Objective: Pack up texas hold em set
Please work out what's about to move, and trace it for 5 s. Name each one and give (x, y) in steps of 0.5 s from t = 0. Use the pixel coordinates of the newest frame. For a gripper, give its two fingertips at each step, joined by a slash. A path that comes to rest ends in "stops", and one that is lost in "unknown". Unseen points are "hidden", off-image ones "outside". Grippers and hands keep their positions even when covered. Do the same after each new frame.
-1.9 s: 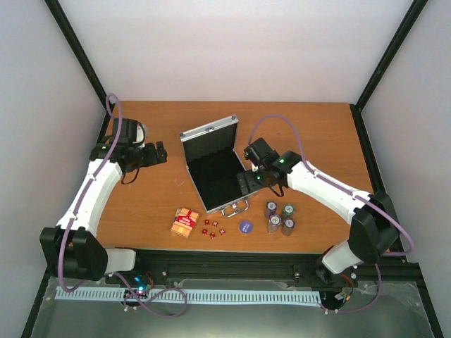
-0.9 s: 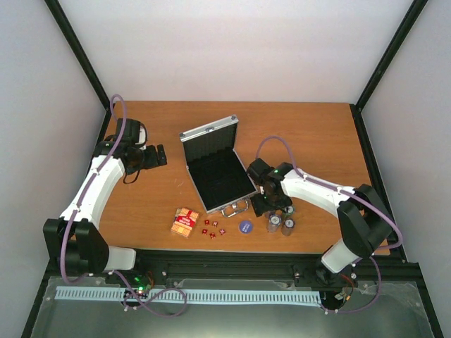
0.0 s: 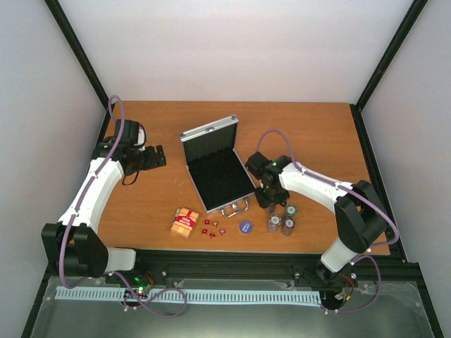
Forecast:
purple chip stack: (271, 204) hidden hidden hidden hidden hidden (235, 166) stops
green chip stack: (290, 213) (290, 213) (290, 213) (290, 213) (290, 213) (290, 213) (290, 213) (290, 213) (290, 213) (288, 212) (274, 186)
left gripper: (153, 158)/(163, 156) (154, 160)/(164, 158) (155, 161)/(166, 159) (156, 162)/(167, 160) (157, 162)/(168, 160) stops
right gripper: (262, 201)/(278, 199) (248, 174)/(259, 172) (234, 163)/(244, 161) (231, 164)/(241, 162) (229, 165)/(240, 163) (228, 165)/(240, 162) (229, 158)/(240, 156) (263, 187)/(279, 188) (275, 202)/(294, 204) (279, 207)/(298, 209) (268, 183)/(281, 185)

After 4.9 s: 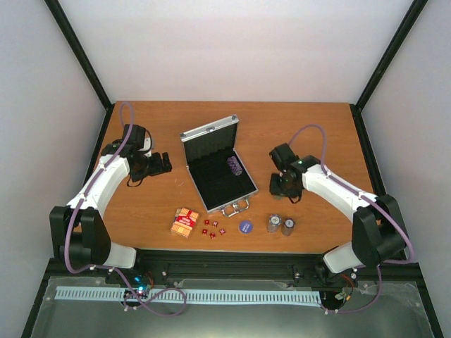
green chip stack: (279, 192) (254, 170) (247, 174) (243, 176) hidden (245, 178) stops
pinkish-white chip stack: (274, 223) (274, 223) (274, 223) (274, 223) (274, 223) (274, 223) (274, 223) (274, 223) (272, 224) (256, 201) (225, 173)
right gripper: (272, 187)/(287, 190) (251, 169)/(262, 170) (244, 174)/(255, 174) (239, 177)/(250, 176) (238, 176)/(250, 174) (237, 173)/(249, 171) (250, 193)/(267, 191) (260, 216)/(283, 212) (263, 221)/(281, 218) (252, 199)/(265, 197) (224, 175)/(234, 173)

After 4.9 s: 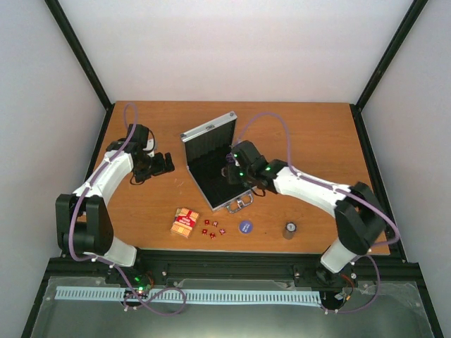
pinkish-white chip stack: (228, 174) (207, 169) (199, 172) (200, 175) stops
brown chip stack: (290, 230) (290, 230) (290, 230) (290, 230) (290, 230) (290, 230) (290, 230) (289, 230) (267, 205) (230, 178) (213, 180)
right gripper: (226, 175)/(237, 173) (206, 171)/(216, 168) (197, 173)/(207, 170) (194, 173)/(206, 170) (212, 180)/(225, 177) (250, 204)/(271, 201) (273, 223)/(301, 222) (277, 226)/(301, 225) (261, 204)/(276, 203) (228, 180)/(238, 178) (211, 181)/(221, 179)

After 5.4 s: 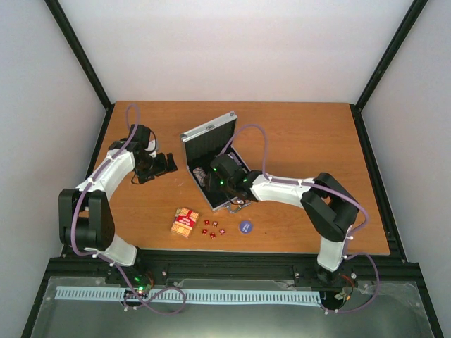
brown chip stack: (210, 182) hidden hidden hidden (210, 192) stops
left gripper: (164, 164)/(175, 162) (164, 164)/(175, 162) (164, 165)/(175, 163) (164, 165)/(175, 163) (164, 165)/(175, 163) (164, 164)/(174, 161) (169, 175)/(181, 174) (176, 190)/(189, 190) (181, 208)/(199, 210) (180, 213)/(199, 215) (178, 215)/(199, 218)
right gripper: (207, 184)/(218, 182) (205, 188)/(217, 185) (202, 188)/(216, 186) (203, 186)/(216, 183) (209, 191)/(222, 188) (228, 213)/(240, 208) (238, 210)/(249, 206) (245, 200)/(256, 197) (253, 188)/(263, 186) (258, 188)/(268, 186) (260, 189)/(270, 187)

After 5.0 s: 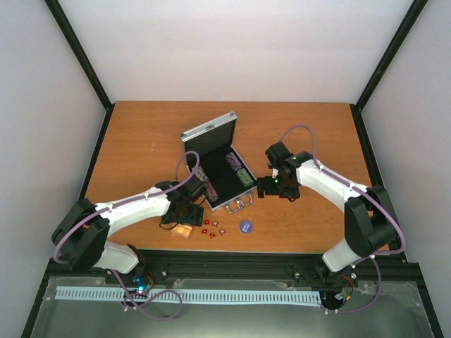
red card deck: (185, 222) (180, 222) (180, 220) (180, 220) (180, 220) (185, 211) (193, 195) (222, 172) (221, 168) (216, 165) (217, 167)
left gripper: (178, 215)/(199, 218) (168, 217)/(192, 220) (193, 193)/(207, 195) (174, 208)/(202, 211) (165, 216)/(197, 218) (172, 207)/(199, 209) (182, 189)/(205, 194) (216, 163)/(230, 177) (215, 158)/(227, 175) (212, 156)/(222, 173) (213, 158)/(222, 175)
right gripper: (260, 189)/(270, 187) (261, 189)/(271, 187) (262, 187)/(272, 186) (263, 188)/(273, 186) (264, 189)/(273, 187) (264, 190)/(274, 188) (266, 190)/(276, 188) (270, 180)/(280, 180) stops

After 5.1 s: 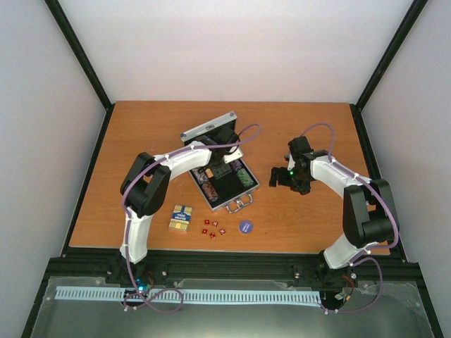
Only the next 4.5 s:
left gripper: (213, 158)/(223, 175) (213, 157)/(224, 175) (214, 156)/(224, 170) (216, 156)/(224, 166) (215, 161)/(223, 171) (214, 163)/(222, 173) (215, 165)/(222, 173) (215, 168)/(221, 174) (215, 159)/(221, 160) (193, 154)/(200, 149)
right gripper: (272, 177)/(282, 177) (272, 178)/(282, 178) (272, 180)/(282, 179) (272, 181)/(282, 180) (272, 181)/(282, 181) (271, 182)/(281, 181) (266, 177)/(275, 176) (258, 168)/(268, 167) (240, 163)/(249, 161) (217, 161)/(226, 161)

